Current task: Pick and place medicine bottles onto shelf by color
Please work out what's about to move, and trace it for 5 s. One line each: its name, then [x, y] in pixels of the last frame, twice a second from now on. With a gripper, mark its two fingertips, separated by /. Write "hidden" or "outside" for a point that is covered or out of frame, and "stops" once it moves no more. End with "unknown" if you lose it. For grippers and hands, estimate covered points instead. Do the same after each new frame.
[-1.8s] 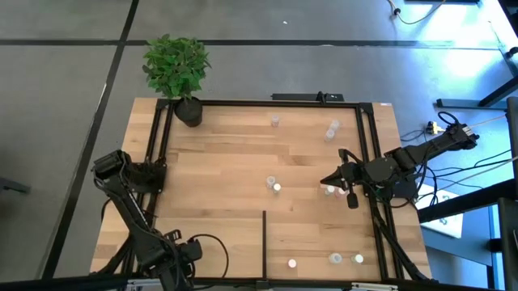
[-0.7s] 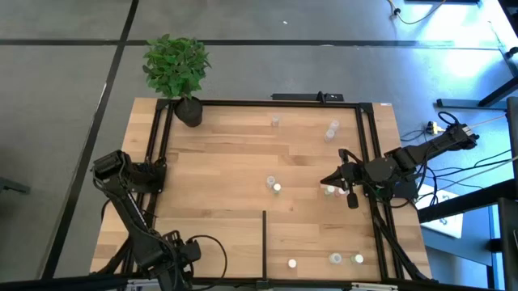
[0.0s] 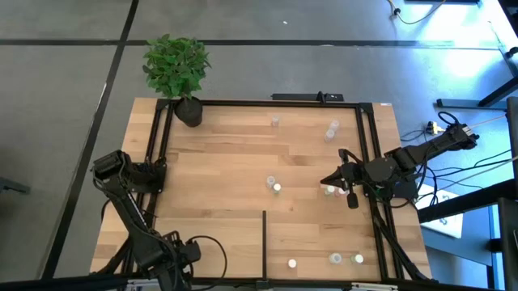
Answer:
robot's left gripper: [182, 257]/[186, 274] [183, 256]/[187, 274] [197, 235]/[202, 252] [221, 189]/[229, 205] [227, 163]/[236, 176] [212, 159]/[222, 174] stops
robot's right gripper: [321, 183]/[320, 182] [321, 183]/[320, 182] [321, 183]/[320, 182] [321, 183]/[320, 182] [321, 183]/[320, 182] [320, 183]/[320, 182] [320, 182]/[319, 181] [318, 183]/[318, 182] [313, 186]/[313, 174] [302, 190]/[302, 175] [286, 192]/[287, 178]

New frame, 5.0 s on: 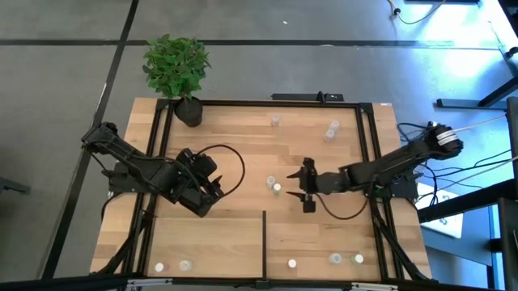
robot's left gripper: [210, 162]/[221, 175] [210, 162]/[221, 175] [210, 162]/[221, 175] [213, 163]/[224, 176] [221, 163]/[233, 175] [239, 170]/[248, 181] [249, 174]/[257, 185] [252, 179]/[259, 190] [250, 183]/[257, 195] stops
robot's right gripper: [286, 192]/[287, 178] [279, 198]/[279, 184] [278, 197]/[279, 183] [279, 200]/[278, 186] [290, 194]/[289, 179] [304, 195]/[302, 179] [307, 195]/[305, 180] [302, 199]/[301, 184] [290, 202]/[289, 188] [282, 200]/[282, 187] [277, 205]/[276, 192]

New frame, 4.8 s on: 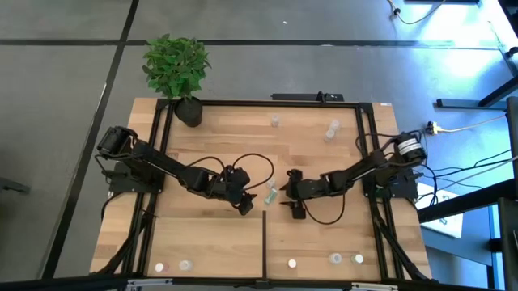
robot's left gripper: [249, 183]/[256, 195] [249, 183]/[256, 195] [249, 183]/[256, 195] [249, 183]/[257, 194] [256, 183]/[264, 195] [261, 188]/[267, 200] [265, 188]/[270, 201] stops
robot's right gripper: [280, 203]/[280, 190] [275, 206]/[275, 193] [276, 205]/[276, 192] [283, 198]/[282, 184] [289, 196]/[287, 182] stops

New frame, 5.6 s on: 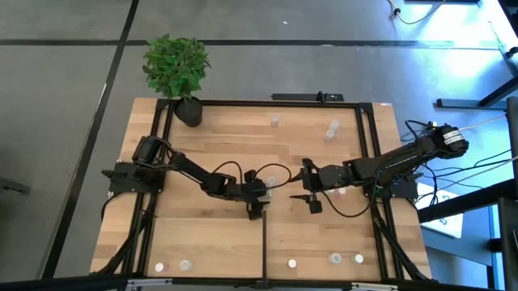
green medicine bottle with white cap: [265, 196] [265, 196] [264, 195] [263, 194] [263, 194] [261, 188] [255, 181] [244, 177] [236, 175] [235, 178] [235, 180]
robot's left gripper: [266, 190]/[267, 202] [265, 190]/[267, 202] [264, 191]/[265, 199] [262, 192]/[264, 199] [263, 194]/[264, 197] [261, 185]/[262, 189] [259, 179]/[260, 183] [249, 173]/[251, 177] [233, 174]/[234, 178] [228, 177]/[230, 181] [238, 178]/[239, 182]

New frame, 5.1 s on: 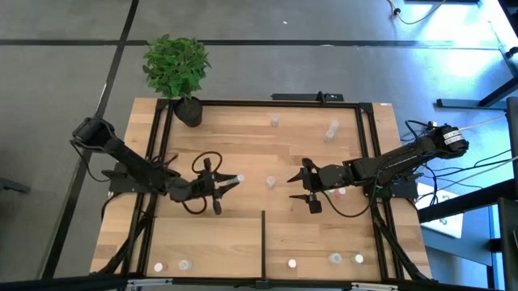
robot's right gripper: [289, 196]/[287, 182] [289, 196]/[287, 182] [289, 196]/[287, 182] [287, 193]/[285, 179] [277, 190]/[274, 175] [254, 192]/[247, 180] [245, 194]/[238, 183] [245, 195]/[239, 185] [244, 194]/[238, 184] [242, 196]/[236, 186] [240, 194]/[237, 188]

